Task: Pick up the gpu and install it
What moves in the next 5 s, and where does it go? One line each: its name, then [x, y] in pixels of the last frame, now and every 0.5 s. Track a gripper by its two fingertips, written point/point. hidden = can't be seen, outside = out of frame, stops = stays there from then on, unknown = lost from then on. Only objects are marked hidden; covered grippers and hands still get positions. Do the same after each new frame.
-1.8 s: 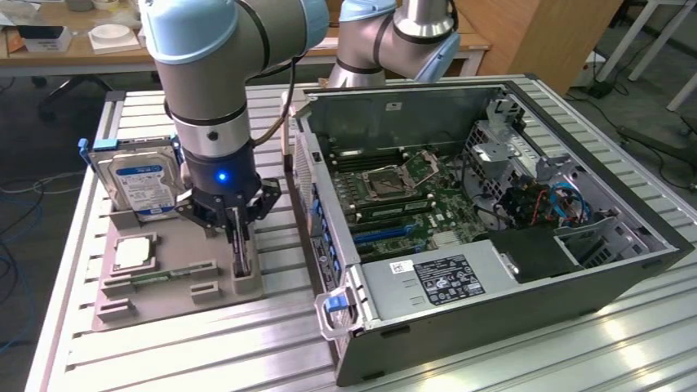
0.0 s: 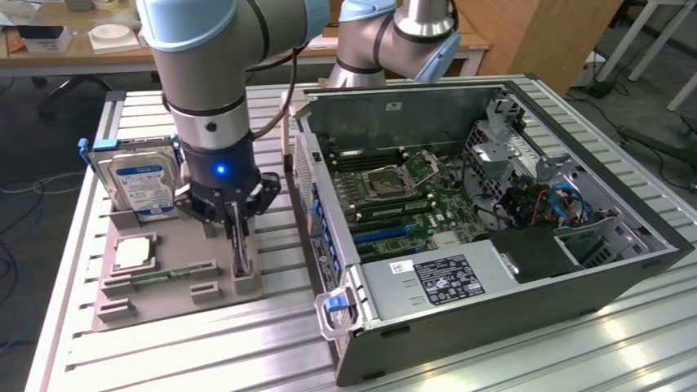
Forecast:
graphics card: [235, 221] [234, 218] [234, 214] [233, 211] [232, 208] [231, 204] [230, 200] [230, 195] [229, 189] [228, 183] [227, 176]
gripper: [245, 232]/[233, 234] [244, 228]/[232, 230] [244, 225]/[232, 227] [243, 221]/[231, 223] [243, 218]/[230, 220] [242, 214]/[229, 216] [241, 210]/[228, 212] [240, 206]/[227, 208] [239, 201]/[226, 203] [239, 196]/[225, 198] [238, 190]/[224, 192]

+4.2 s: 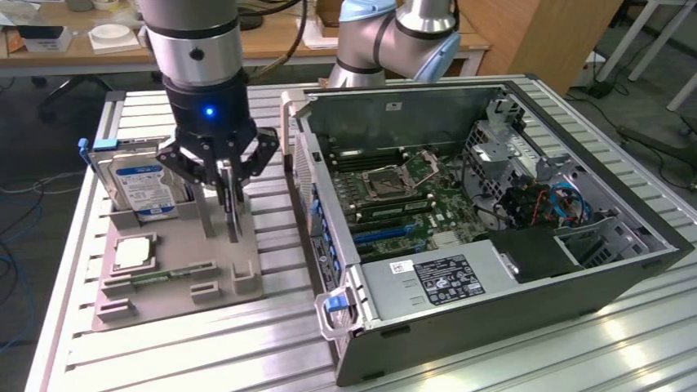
graphics card: [229, 187] [227, 180] [226, 174] [225, 164] [223, 156] [222, 147] [220, 138] [218, 126] [216, 117] stops
gripper: [239, 199]/[226, 201] [238, 193]/[224, 195] [237, 187]/[223, 189] [236, 180]/[221, 182] [234, 172]/[220, 174] [233, 164]/[218, 165] [231, 155]/[216, 157] [230, 146]/[214, 148] [228, 138]/[212, 139] stops

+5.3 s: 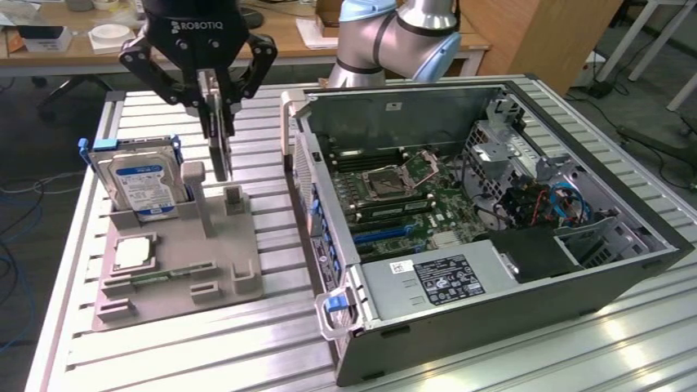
graphics card: [216, 113] [221, 113] [231, 112] [242, 111] [251, 110] [259, 110] [267, 109] [281, 108] [295, 108] [310, 107] [322, 107]
gripper: [228, 136]/[212, 137] [233, 135]/[217, 137] [242, 134]/[226, 136] [251, 133]/[235, 135] [260, 132]/[244, 134] [268, 132]/[253, 133] [276, 131]/[261, 132] [284, 130]/[269, 132] [310, 127]/[295, 129] [318, 127]/[304, 128] [326, 126]/[312, 127]

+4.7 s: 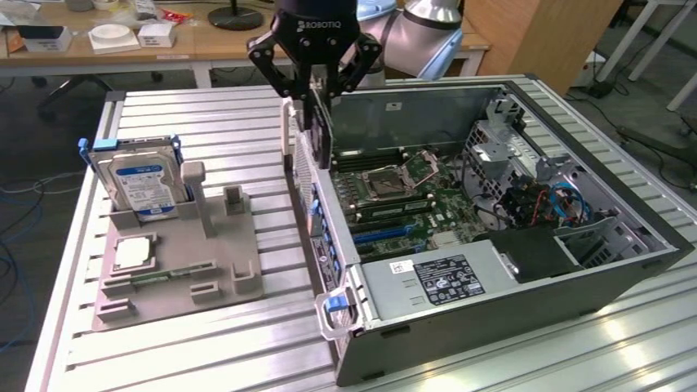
graphics card: [316, 107] [325, 107] [332, 106] [339, 105] [347, 105] [353, 104] [357, 104] [365, 103] [374, 103] [383, 102] [392, 101]
gripper: [322, 126]/[307, 128] [329, 125]/[315, 127] [336, 125]/[322, 126] [343, 124]/[330, 126] [350, 123]/[336, 125] [355, 123]/[341, 125] [360, 123]/[346, 124] [366, 122]/[353, 124] [374, 121]/[361, 123] [384, 121]/[370, 122] [392, 120]/[379, 122]

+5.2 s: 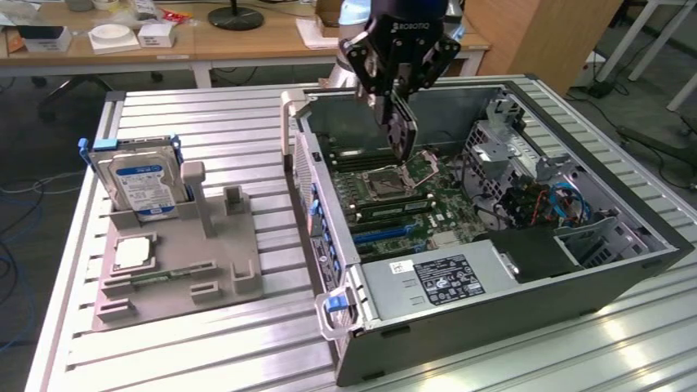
graphics card: [394, 101] [404, 100] [413, 100] [421, 99] [428, 99] [435, 99] [439, 98] stops
gripper: [395, 120]/[382, 121] [404, 119]/[391, 121] [413, 118]/[400, 120] [421, 117]/[409, 119] [429, 117]/[417, 118] [436, 116]/[424, 118] [442, 116]/[430, 117] stops

